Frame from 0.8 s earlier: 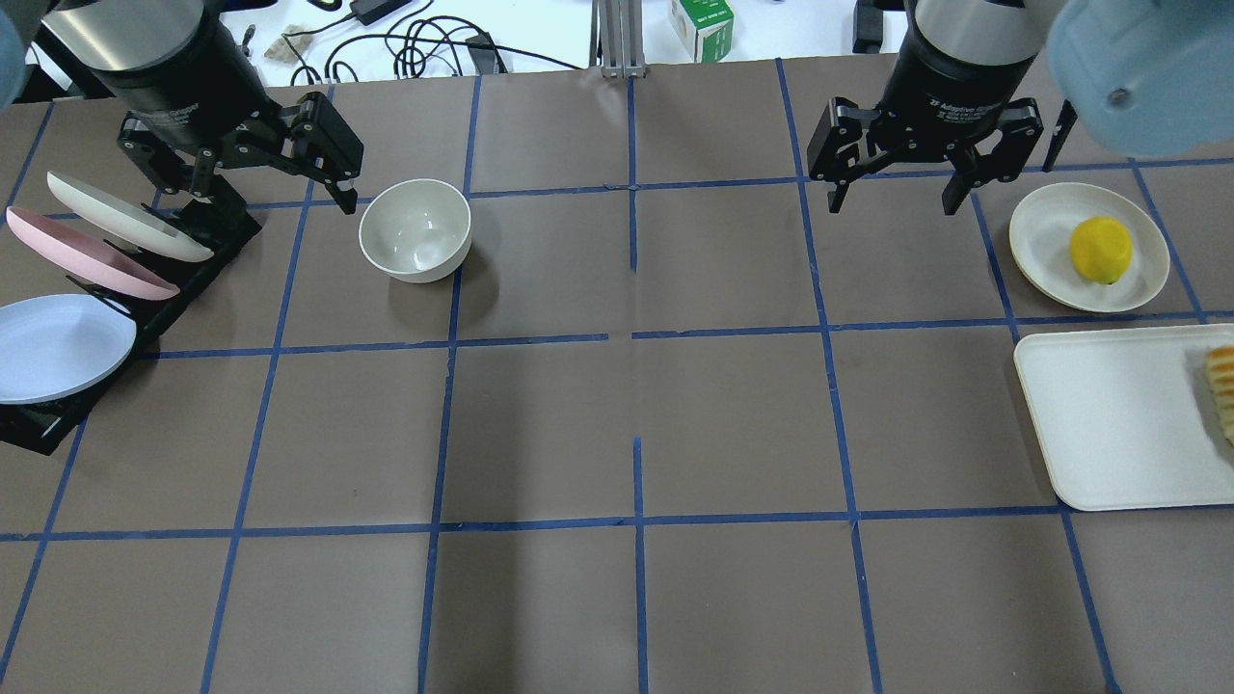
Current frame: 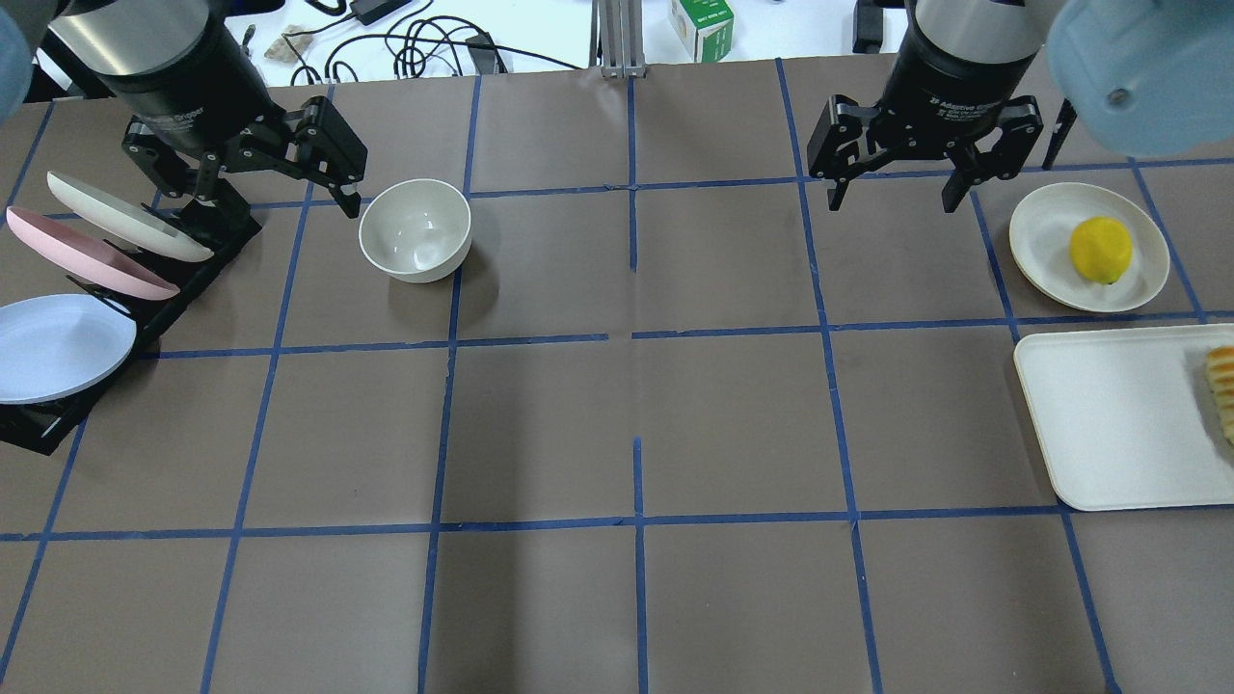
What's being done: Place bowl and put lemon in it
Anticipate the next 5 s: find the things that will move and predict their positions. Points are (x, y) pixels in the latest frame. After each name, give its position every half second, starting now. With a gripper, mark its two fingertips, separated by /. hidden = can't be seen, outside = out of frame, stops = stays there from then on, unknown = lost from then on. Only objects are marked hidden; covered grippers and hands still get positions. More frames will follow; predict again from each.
white bowl: (415, 229) (415, 229) (415, 229) (415, 229) (415, 229) (417, 232) (438, 219) (534, 246) (606, 279) (624, 292) (630, 299)
yellow lemon: (1101, 249) (1101, 249) (1101, 249) (1101, 249) (1101, 249) (1101, 249) (1102, 251) (1113, 238) (1120, 217) (1070, 195) (890, 196)
robot's left gripper: (251, 219)/(352, 209) (284, 213)/(372, 207) (326, 228)/(397, 222) (328, 247)/(392, 240) (349, 256)/(396, 250) (373, 251)/(377, 251) (392, 232)/(392, 232) (502, 254)/(502, 254) (564, 306)/(564, 306) (580, 314)/(582, 314) (488, 250)/(548, 238)
robot's right gripper: (837, 202)/(942, 204) (840, 200)/(945, 203) (925, 175)/(1028, 175) (1063, 163)/(1150, 156) (1073, 211)/(1143, 201) (1069, 239)/(1135, 229) (1069, 258)/(1130, 248) (1081, 252)/(1124, 245) (1090, 214)/(1137, 207) (982, 185)/(1034, 179) (794, 203)/(847, 201)

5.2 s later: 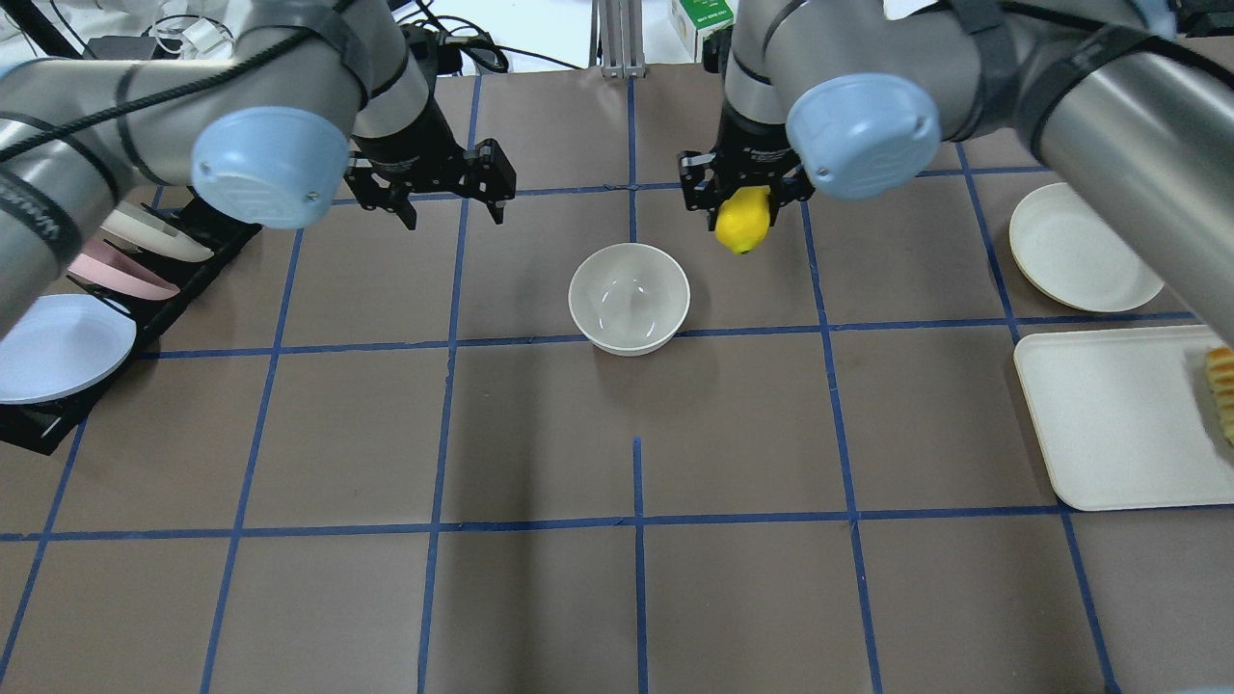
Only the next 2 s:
yellow lemon: (742, 220) (649, 267) (635, 293) (635, 309) (633, 306)
robot's left gripper: (421, 225)/(499, 218) (302, 215)/(392, 214) (273, 210)/(368, 210) stops
robot's right gripper: (719, 222)/(770, 219) (622, 271)/(668, 264) (612, 298)/(654, 290) (613, 316)/(658, 308) (603, 273)/(677, 261)

